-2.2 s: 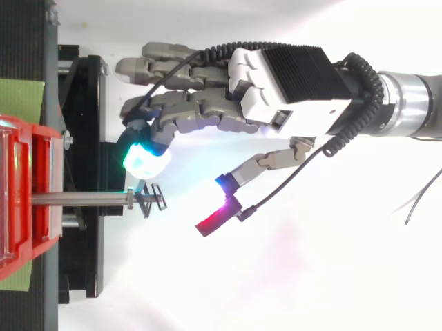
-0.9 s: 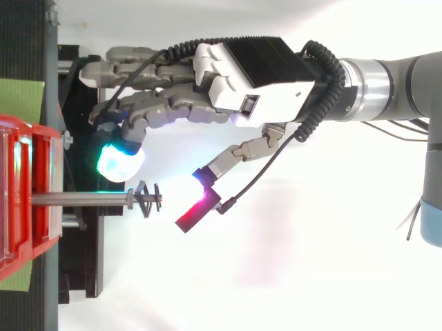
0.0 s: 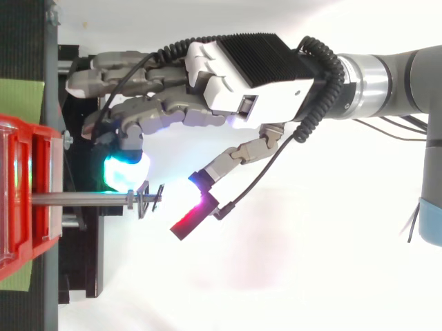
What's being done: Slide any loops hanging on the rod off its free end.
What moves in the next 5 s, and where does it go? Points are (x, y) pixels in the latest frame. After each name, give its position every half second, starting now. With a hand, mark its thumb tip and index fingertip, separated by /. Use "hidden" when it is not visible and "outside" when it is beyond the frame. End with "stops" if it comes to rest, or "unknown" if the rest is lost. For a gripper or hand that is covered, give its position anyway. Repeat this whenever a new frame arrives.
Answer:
large black square loop: (141, 203) (138, 204) (138, 207) (144, 198) (154, 187) (163, 198) (155, 207) (153, 206) (154, 208) (155, 206) (155, 203)
large black square loop: (144, 198) (147, 199) (149, 201) (151, 196) (165, 189) (211, 185) (207, 170) (218, 151) (223, 140) (225, 141) (227, 142)
small black square loop: (157, 198) (153, 196) (152, 195) (156, 189) (171, 183) (215, 184) (212, 172) (224, 155) (235, 148) (238, 150) (240, 153)
five-fingered robot hand: (167, 219)/(124, 188) (160, 204)/(131, 191) (160, 198)/(135, 191) (166, 193)/(144, 186) (181, 188)/(161, 180) (219, 187)/(197, 175) (225, 180)/(205, 164) (238, 167)/(220, 149) (245, 154)/(228, 143) (247, 157)/(231, 143) (248, 162)/(231, 144)

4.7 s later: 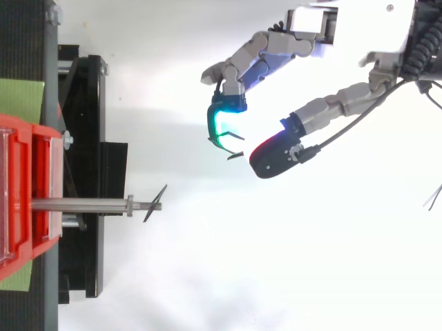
large black square loop: (227, 143) (227, 142) (228, 143) (235, 139) (239, 143) (242, 143) (246, 143) (256, 141) (249, 140) stops
five-fingered robot hand: (248, 161)/(231, 143) (248, 162)/(230, 144) (247, 163)/(229, 146) (251, 159)/(236, 141) (254, 163)/(241, 146) (258, 162)/(245, 146) (261, 162)/(250, 147) (269, 159)/(260, 145) (264, 159)/(253, 142) stops

